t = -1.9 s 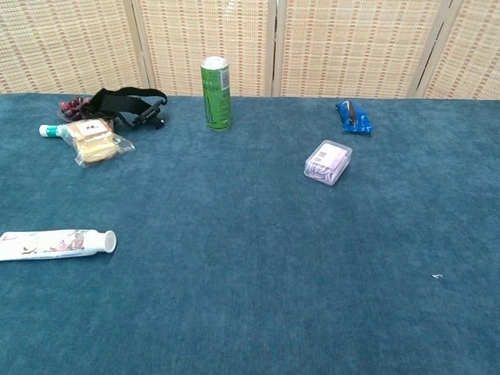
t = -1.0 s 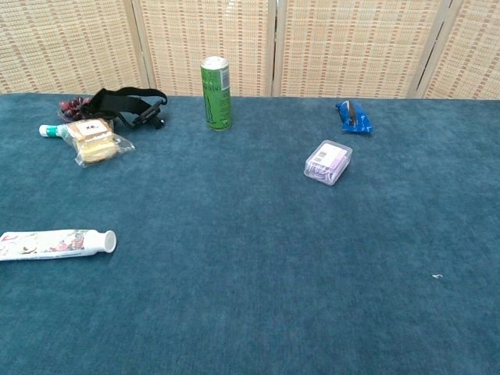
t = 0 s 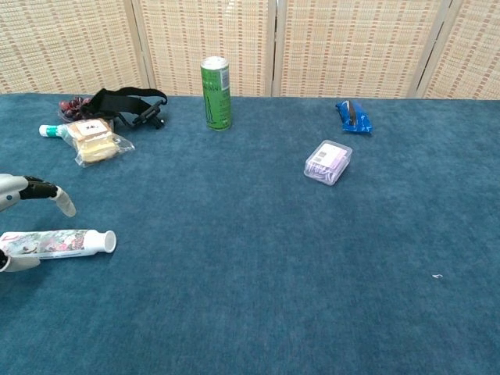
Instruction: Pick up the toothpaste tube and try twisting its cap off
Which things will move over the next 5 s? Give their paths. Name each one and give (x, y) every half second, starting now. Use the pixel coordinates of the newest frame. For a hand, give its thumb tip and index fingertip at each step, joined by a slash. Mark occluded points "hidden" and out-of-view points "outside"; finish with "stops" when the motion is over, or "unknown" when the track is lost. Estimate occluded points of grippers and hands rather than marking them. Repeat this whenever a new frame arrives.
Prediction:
white floral toothpaste tube: (54, 245) (55, 243) (57, 238) (57, 238) (57, 238) (56, 237) (52, 222) (72, 194) (112, 162) (147, 144) (167, 137)
left robot hand: (39, 262)/(73, 215) (42, 262)/(73, 221) (41, 254)/(68, 216) (42, 256)/(70, 220) (49, 255)/(73, 225) (52, 252)/(71, 226) (53, 234)/(66, 211) (77, 203)/(88, 180) (117, 172)/(129, 144) (151, 153)/(163, 123) (171, 147)/(182, 116)
right robot hand: outside outside outside outside outside outside outside outside (450, 109)/(380, 36) (382, 128)/(316, 62) (306, 153)/(244, 94)

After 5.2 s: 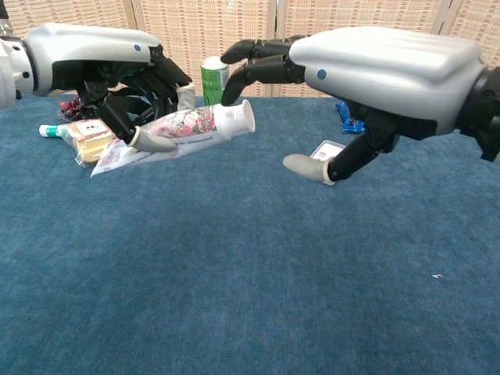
white floral toothpaste tube: (172, 136) (163, 134) (155, 129) (152, 122) (149, 120) (149, 119) (152, 121) (145, 143) (137, 175) (141, 187) (183, 217)
left robot hand: (176, 146)/(187, 115) (173, 143)/(182, 114) (171, 138)/(179, 111) (170, 133)/(178, 108) (169, 130)/(177, 106) (170, 130)/(178, 105) (176, 133)/(184, 107) (164, 153)/(171, 129) (145, 182)/(154, 162) (131, 188)/(147, 167) (122, 177)/(163, 127)
right robot hand: (284, 161)/(224, 104) (288, 168)/(232, 115) (295, 174)/(240, 124) (298, 181)/(246, 132) (300, 185)/(251, 140) (303, 186)/(256, 142) (295, 188)/(253, 144) (353, 144)/(306, 92) (474, 99)/(424, 41) (498, 83)/(480, 23) outside

